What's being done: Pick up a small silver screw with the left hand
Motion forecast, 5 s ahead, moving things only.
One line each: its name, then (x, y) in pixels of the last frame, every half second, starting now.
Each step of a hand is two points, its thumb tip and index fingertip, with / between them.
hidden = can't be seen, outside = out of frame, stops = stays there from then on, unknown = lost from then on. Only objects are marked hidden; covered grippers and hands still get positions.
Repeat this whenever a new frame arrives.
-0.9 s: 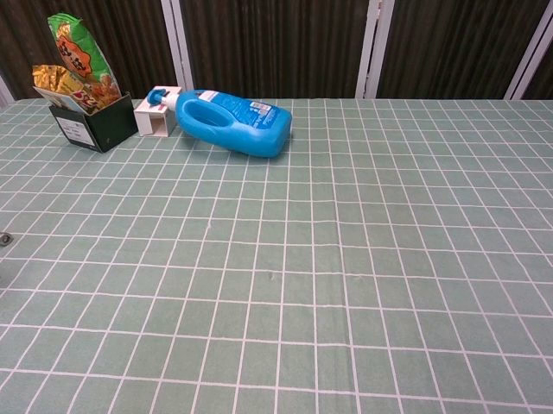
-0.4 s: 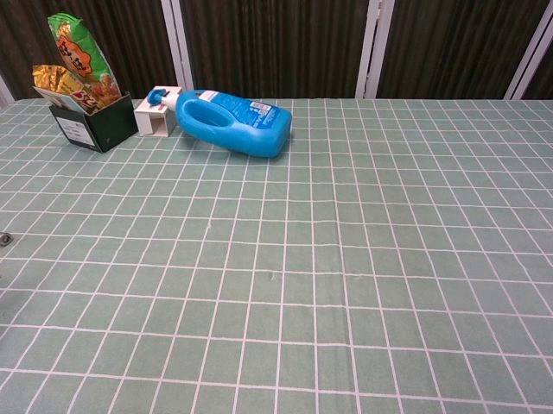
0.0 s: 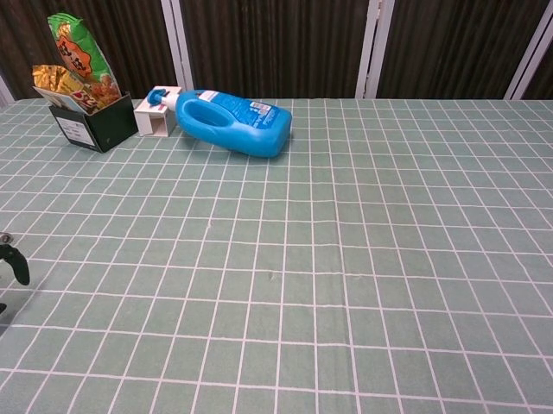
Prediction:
silver screw: hidden hidden hidden hidden hidden (3, 270) (6, 276) (6, 280) stops
left robot hand: (3, 307)/(25, 282) (0, 289)/(3, 262) outside outside outside outside outside (0, 277)/(7, 260) outside outside (0, 246)/(0, 228)

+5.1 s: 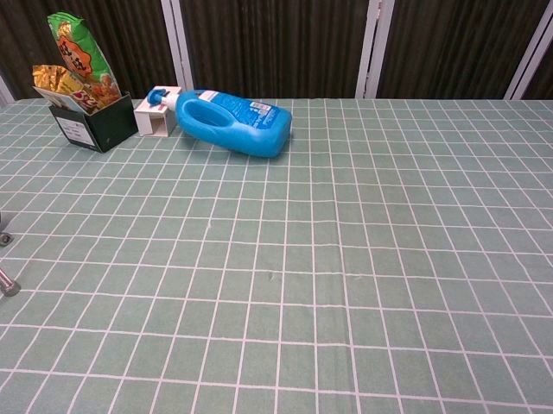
silver screw: (3, 239) (4, 237) (3, 234) (5, 235) (3, 233) (3, 248) (3, 255) stops
left robot hand: (0, 246)/(0, 228) outside outside outside (0, 238)/(0, 217) (0, 249)/(0, 231) (0, 255)/(0, 239) (0, 252)/(4, 240) (0, 248)/(16, 237) (0, 229)/(24, 199) outside

